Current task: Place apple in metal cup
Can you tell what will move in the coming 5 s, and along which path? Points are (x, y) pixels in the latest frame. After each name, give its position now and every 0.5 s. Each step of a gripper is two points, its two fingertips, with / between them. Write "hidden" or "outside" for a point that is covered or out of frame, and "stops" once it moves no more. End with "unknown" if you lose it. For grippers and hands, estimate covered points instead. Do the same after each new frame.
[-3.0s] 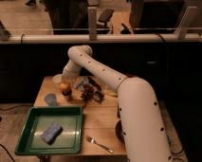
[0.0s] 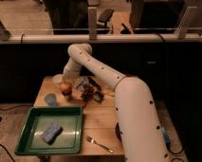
robot's right gripper: (65, 84)/(63, 83) (67, 85)/(60, 83) (73, 86)/(55, 80) stops

